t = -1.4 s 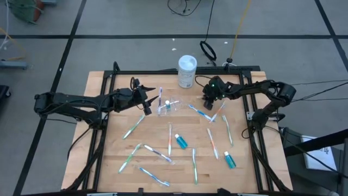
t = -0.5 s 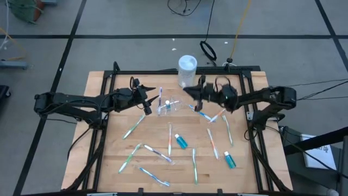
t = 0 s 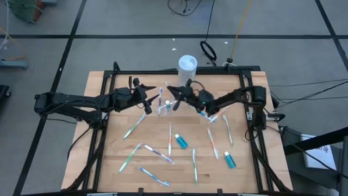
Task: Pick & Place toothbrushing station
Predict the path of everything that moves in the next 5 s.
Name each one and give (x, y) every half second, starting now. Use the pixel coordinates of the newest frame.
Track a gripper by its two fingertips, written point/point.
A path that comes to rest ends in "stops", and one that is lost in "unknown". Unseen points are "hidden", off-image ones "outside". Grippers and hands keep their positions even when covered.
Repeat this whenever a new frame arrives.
green toothbrush: (134, 126) (134, 126) (134, 126) (134, 126) (134, 126) (134, 126) (134, 126) (147, 118) (161, 107) (169, 96) (171, 97)
robot's left gripper: (156, 87)/(159, 94) (156, 87)/(159, 95) (156, 90)/(159, 96) (149, 103)/(153, 108) (139, 114)/(143, 119) (136, 118)/(141, 123) (139, 120)/(142, 122) (151, 117)/(151, 117) (166, 105)/(166, 105) (174, 89)/(174, 90) (175, 91)/(175, 91)
robot's right gripper: (168, 86)/(168, 86) (174, 93)/(175, 92) (174, 97)/(175, 95) (176, 94)/(178, 91) (182, 94)/(183, 91) (182, 94)/(183, 90) (182, 94)/(183, 91) (183, 95)/(184, 92) (184, 98)/(185, 95) (188, 102)/(190, 99) (190, 107)/(191, 104)

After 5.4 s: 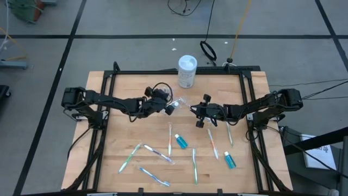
robot's left gripper: (168, 94)/(169, 94) (163, 97)/(163, 97) (161, 97)/(163, 99) (155, 94)/(159, 97) (157, 99)/(160, 102) (157, 99)/(160, 102) (157, 99)/(160, 102) (157, 99)/(160, 103) (160, 93)/(163, 97) (164, 86)/(166, 90) (164, 88)/(166, 92)
robot's right gripper: (190, 109)/(191, 106) (188, 107)/(189, 104) (185, 101)/(187, 98) (178, 109)/(179, 103) (177, 109)/(177, 103) (175, 107)/(176, 100) (177, 102)/(178, 96) (193, 105)/(194, 98) (219, 115)/(223, 111) (221, 110)/(226, 108) (218, 102)/(224, 101)

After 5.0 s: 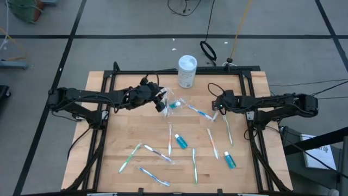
orange toothbrush: (218, 111) (216, 110) (213, 109) (213, 109) (212, 108) (212, 107) (214, 102) (198, 93) (182, 83) (180, 92) (182, 92)
robot's left gripper: (164, 88)/(166, 92) (163, 90)/(166, 94) (161, 93)/(164, 96) (162, 99)/(164, 103) (164, 99)/(166, 103) (167, 97)/(169, 101) (170, 94)/(171, 99) (166, 86)/(168, 90) (164, 86)/(166, 91) (155, 89)/(158, 94) (158, 112)/(159, 117)
robot's right gripper: (218, 102)/(224, 101) (216, 102)/(218, 102) (210, 92)/(210, 92) (212, 97)/(215, 95) (212, 98)/(217, 96) (210, 98)/(214, 96) (207, 94)/(208, 94) (189, 81)/(189, 81) (176, 76)/(176, 76) (176, 85)/(176, 85) (181, 87)/(181, 87)

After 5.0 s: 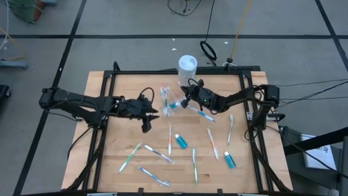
blue toothbrush: (154, 176) (154, 176) (154, 176) (154, 176) (155, 177) (158, 171) (164, 161) (170, 125) (172, 100) (172, 97) (170, 99)
robot's left gripper: (158, 112)/(159, 117) (157, 127)/(158, 131) (148, 144)/(150, 148) (157, 173)/(156, 178) (155, 176)/(153, 181) (156, 178)/(155, 180) (162, 167)/(162, 168) (169, 113)/(169, 114) (174, 98)/(174, 99) (174, 97)/(174, 97) (170, 99)/(170, 100)
robot's right gripper: (181, 87)/(181, 87) (182, 94)/(184, 91) (179, 106)/(181, 101) (179, 108)/(181, 103) (180, 109)/(182, 104) (196, 111)/(197, 107) (202, 112)/(204, 108) (196, 117)/(197, 113) stops

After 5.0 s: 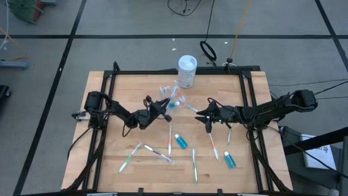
blue toothbrush: (170, 99) (165, 98) (161, 97) (160, 97) (160, 98) stops
robot's left gripper: (170, 99)/(170, 100) (160, 96)/(162, 97) (160, 97)/(162, 98) (160, 98)/(162, 99) (158, 99)/(163, 102) (174, 90)/(177, 95) (176, 91)/(178, 96) (172, 91)/(175, 95) (172, 94)/(173, 94) (161, 91)/(161, 91) (156, 98)/(156, 98)

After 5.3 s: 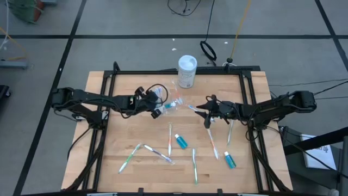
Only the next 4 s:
blue toothbrush: (201, 113) (201, 113) (202, 113) (200, 108) (197, 95) (192, 90) (186, 92) (180, 94) (179, 96)
robot's left gripper: (157, 98)/(157, 99) (156, 99)/(158, 104) (147, 93)/(150, 100) (146, 91)/(149, 97) (146, 90)/(149, 96) (148, 95)/(151, 102) stops
robot's right gripper: (195, 111)/(196, 107) (194, 111)/(195, 107) (190, 111)/(192, 107) (193, 108)/(195, 105) (190, 99)/(190, 98) (179, 84)/(179, 84) (173, 87)/(174, 87) (175, 90)/(176, 89) (175, 94)/(177, 91)

